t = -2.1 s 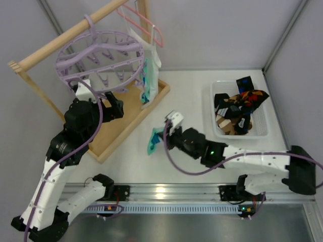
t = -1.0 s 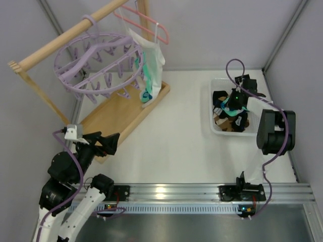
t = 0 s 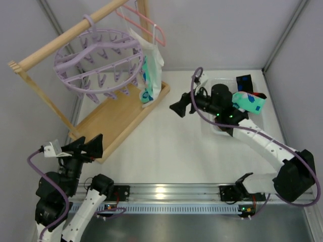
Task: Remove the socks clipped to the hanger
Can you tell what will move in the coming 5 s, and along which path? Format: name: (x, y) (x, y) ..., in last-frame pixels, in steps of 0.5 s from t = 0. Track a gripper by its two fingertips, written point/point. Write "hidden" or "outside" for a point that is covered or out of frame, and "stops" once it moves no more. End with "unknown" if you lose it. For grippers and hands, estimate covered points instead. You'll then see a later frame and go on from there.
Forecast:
teal patterned sock: (146, 80) (146, 81) (144, 83) (146, 93) (147, 108) (143, 122) (142, 121) (139, 128) (137, 132) (135, 131) (126, 132)
purple round clip hanger: (98, 62) (98, 63) (99, 63) (101, 63) (102, 64) (100, 64) (98, 63) (101, 63) (109, 58) (112, 58) (94, 64)
robot's left gripper: (84, 136)/(100, 134) (83, 136)/(100, 133) (84, 136)/(101, 133) (84, 136)/(101, 134) (98, 131)/(112, 133) (107, 111)/(120, 111) (118, 102)/(130, 102) (125, 97)/(134, 101) (124, 92)/(133, 95) (118, 92)/(129, 92) (106, 100)/(120, 96)
robot's right gripper: (171, 105)/(183, 96) (138, 95)/(151, 86) (143, 85)/(143, 84) (134, 95)/(134, 95) (150, 115)/(151, 115) (146, 127)/(147, 127) (142, 128)/(142, 128) (137, 135)/(137, 135) (136, 138)/(136, 137) (136, 137)/(136, 137) (125, 138)/(125, 137)

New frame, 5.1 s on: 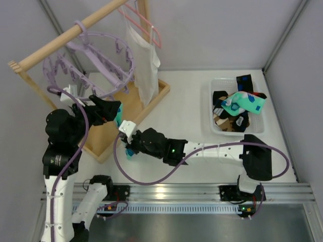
teal patterned sock: (124, 132) (118, 129) (111, 127) (106, 131) (103, 134) (101, 134) (102, 135) (117, 144) (172, 121) (223, 100) (234, 103)
robot's left gripper: (104, 105)/(119, 101) (92, 115)/(110, 111) (83, 109)/(103, 102) (81, 110)/(100, 103) (79, 113)/(95, 108) (81, 111)/(95, 106) (82, 108)/(89, 105) (86, 107)/(91, 105) (81, 124)/(102, 117) (82, 137)/(101, 131) (79, 138)/(98, 133)
robot's right gripper: (122, 139)/(122, 139) (121, 136)/(122, 136) (110, 137)/(111, 137) (102, 136)/(102, 136) (98, 138)/(98, 138) (96, 137)/(96, 137) (97, 138)/(97, 138) (123, 153)/(123, 153) (185, 109)/(185, 109) (248, 89)/(248, 89) (234, 96)/(243, 96)

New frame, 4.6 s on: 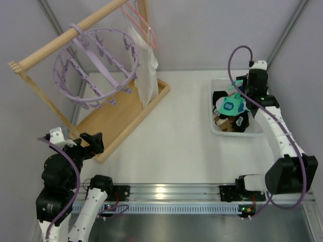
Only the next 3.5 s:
robot's left gripper: (81, 138)/(100, 132) (79, 139)/(98, 133) (78, 139)/(97, 133) (78, 139)/(97, 133) (81, 130)/(101, 124) (80, 127)/(102, 127) (82, 131)/(104, 131) (84, 130)/(106, 130)
robot's right gripper: (249, 89)/(249, 89) (234, 101)/(244, 101) (230, 99)/(240, 99) (228, 96)/(244, 96) (231, 84)/(252, 84) (246, 114)/(271, 113) (252, 124)/(278, 125) (251, 126)/(276, 127)

